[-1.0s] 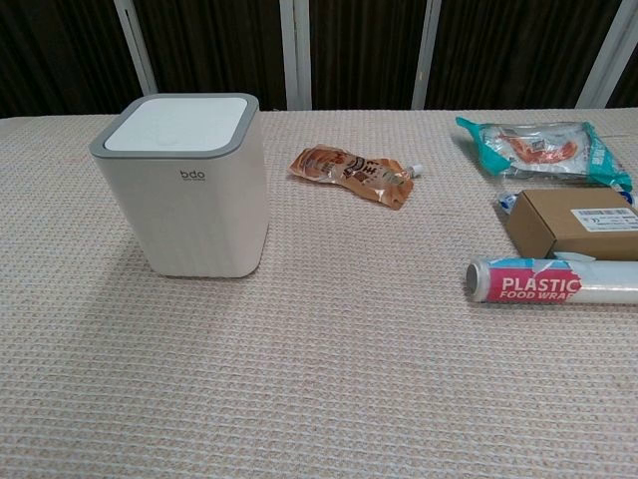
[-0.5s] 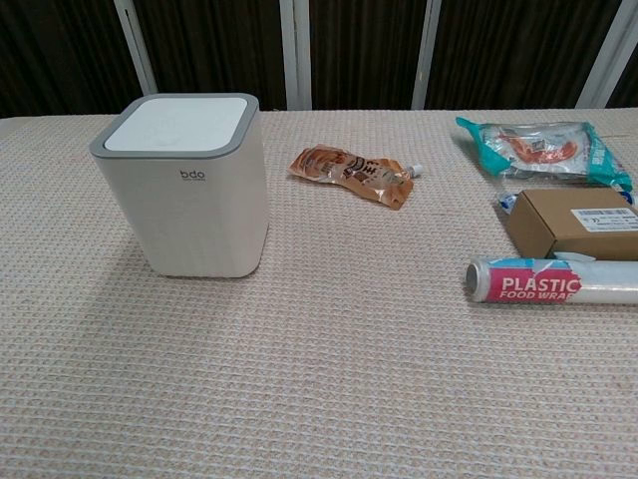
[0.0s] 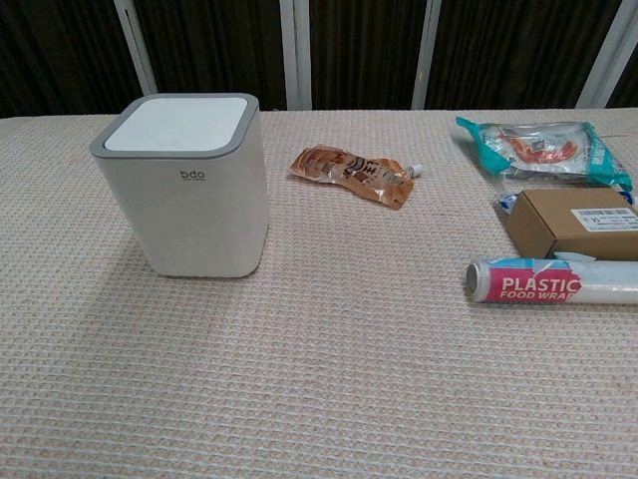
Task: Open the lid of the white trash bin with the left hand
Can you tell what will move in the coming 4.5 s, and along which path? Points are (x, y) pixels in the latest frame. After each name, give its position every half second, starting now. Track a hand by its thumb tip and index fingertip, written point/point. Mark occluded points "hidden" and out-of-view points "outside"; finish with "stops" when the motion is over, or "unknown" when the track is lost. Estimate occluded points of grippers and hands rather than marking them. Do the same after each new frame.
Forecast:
white trash bin lid: (176, 124) (176, 124) (176, 124) (176, 124) (176, 124) (175, 126) (179, 114) (184, 67) stops
left robot hand: outside outside outside (79, 128)/(143, 100) (126, 160)/(184, 134) (132, 163)/(185, 140) (128, 141)/(174, 113) (100, 52)/(125, 0) outside outside

